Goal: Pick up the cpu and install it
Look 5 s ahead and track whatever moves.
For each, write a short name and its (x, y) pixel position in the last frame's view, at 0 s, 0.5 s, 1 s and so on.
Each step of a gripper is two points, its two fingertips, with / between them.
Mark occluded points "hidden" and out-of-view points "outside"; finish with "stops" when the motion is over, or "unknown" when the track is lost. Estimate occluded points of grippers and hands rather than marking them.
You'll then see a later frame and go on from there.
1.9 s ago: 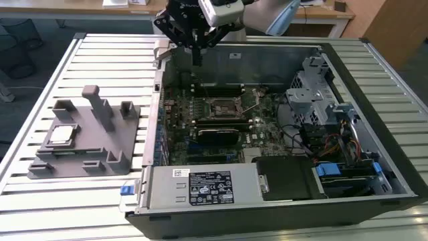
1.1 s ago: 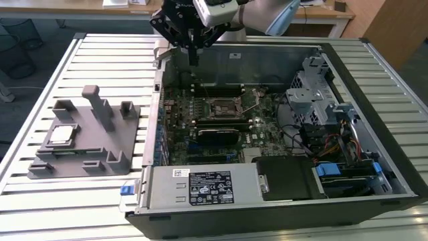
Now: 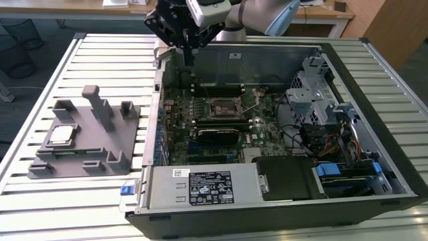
gripper: (189, 69)/(189, 69) (187, 69)/(187, 69) (185, 69)/(185, 69) (182, 69)/(182, 69) (180, 70)/(180, 70) (179, 70)/(178, 70) (177, 70)/(176, 70) (175, 70)/(175, 70) (173, 70)/(173, 70) (171, 71)/(171, 71) (168, 71)/(167, 71)

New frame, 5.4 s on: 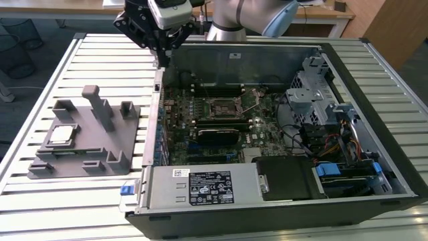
gripper: (165, 71)/(165, 71) (162, 71)/(161, 71) (159, 71)/(159, 71) (157, 72)/(156, 72) (154, 72)/(154, 72) (149, 72)/(149, 72) (142, 73)/(141, 73) (137, 74)/(137, 74) (129, 74)/(129, 74) (122, 75)/(122, 75) (116, 76)/(115, 76)

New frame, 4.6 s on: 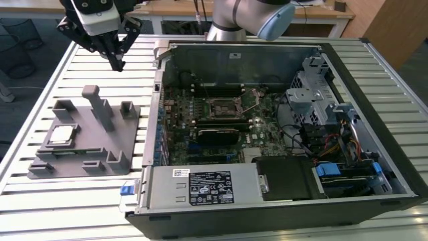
gripper: (121, 75)/(120, 75) (115, 76)/(114, 76) (110, 77)/(109, 77) (105, 79)/(105, 79) (101, 80)/(101, 80) (98, 81)/(98, 81) (94, 81)/(94, 81) (90, 82)/(90, 82) (85, 83)/(85, 83) (80, 84)/(80, 84) (76, 85)/(76, 85)

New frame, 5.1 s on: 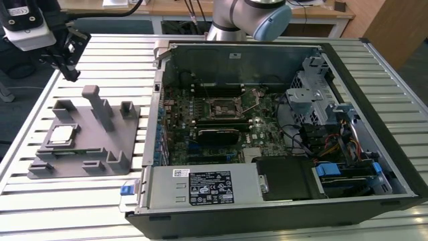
gripper: (75, 85)/(75, 85) (71, 86)/(70, 86) (66, 87)/(66, 87) (61, 88)/(61, 88) (57, 89)/(57, 89) (53, 90)/(53, 90) (49, 90)/(49, 90) (44, 91)/(44, 91) (39, 92)/(39, 92) (36, 94)/(35, 94) (33, 101)/(33, 101)

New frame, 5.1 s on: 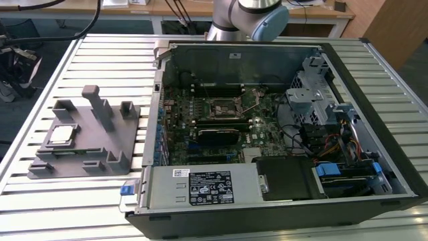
gripper: (34, 102)/(33, 102) (37, 105)/(36, 105) (39, 107)/(38, 107) (40, 108)/(39, 108) (40, 109)/(40, 109) (40, 109)/(40, 109) (41, 111)/(41, 111) (43, 112)/(43, 112) (45, 115)/(44, 115) (53, 118)/(41, 117) (59, 120)/(38, 120)

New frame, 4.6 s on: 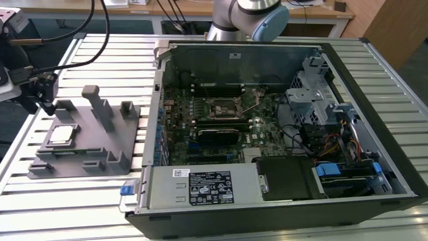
gripper: (54, 118)/(41, 118) (60, 120)/(38, 120) (64, 122)/(37, 123) (67, 126)/(41, 128) (68, 128)/(42, 129) (71, 129)/(42, 130) (73, 131)/(42, 132) (75, 132)/(44, 134) (76, 134)/(46, 136) stops

